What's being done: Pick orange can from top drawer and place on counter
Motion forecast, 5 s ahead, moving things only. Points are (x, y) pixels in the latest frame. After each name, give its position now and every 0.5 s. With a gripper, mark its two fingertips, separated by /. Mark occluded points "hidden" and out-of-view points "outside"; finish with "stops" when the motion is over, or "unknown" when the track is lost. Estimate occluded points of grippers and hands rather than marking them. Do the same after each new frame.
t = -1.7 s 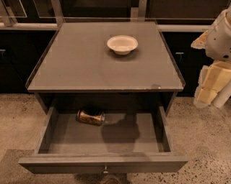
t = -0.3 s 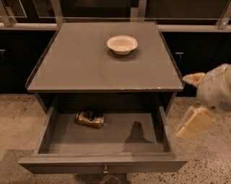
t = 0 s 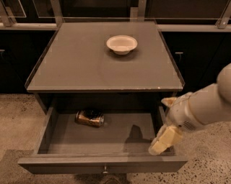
robot gripper: (151, 152)/(162, 101) (150, 157)/(163, 106) (134, 154)/(150, 107) (114, 147)/(133, 103) (109, 143)/(127, 101) (106, 142)/(125, 102) (99, 139)/(119, 102) (98, 138)/(121, 102) (97, 138)/(122, 105) (91, 138)/(116, 104) (86, 137)/(110, 103)

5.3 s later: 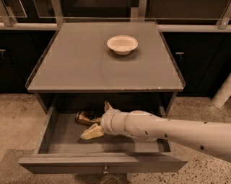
robot gripper: (82, 137)/(106, 102) (78, 137)/(101, 102) (74, 139)/(96, 103) (73, 141)/(96, 105) (73, 142)/(96, 105) (73, 143)/(95, 106) (74, 143)/(94, 107) (76, 142)/(96, 106) (78, 142)/(97, 105) stops

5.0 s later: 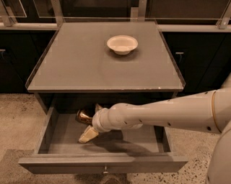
orange can: (90, 118) (87, 119) (85, 120) (85, 120) (83, 123) (79, 126) (75, 122) (81, 121) (85, 107) (89, 86) (85, 76)
robot gripper: (80, 141)/(97, 105) (81, 135)/(94, 109) (83, 129)/(91, 112) (83, 128)/(91, 112) (81, 133)/(90, 115) (78, 138)/(87, 118) (75, 136)/(83, 113) (81, 135)/(90, 112) (86, 120)/(92, 97) (92, 99)/(95, 75) (90, 86)/(89, 64)

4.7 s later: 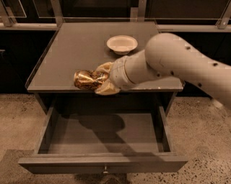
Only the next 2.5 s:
orange can: (92, 80) (81, 73) (75, 70) (73, 70) (73, 72) (74, 74)
robot gripper: (96, 92)/(97, 69) (86, 83)/(85, 62) (81, 78)/(79, 59) (80, 79)/(76, 57) (82, 83)/(76, 55) (84, 88)/(76, 53)

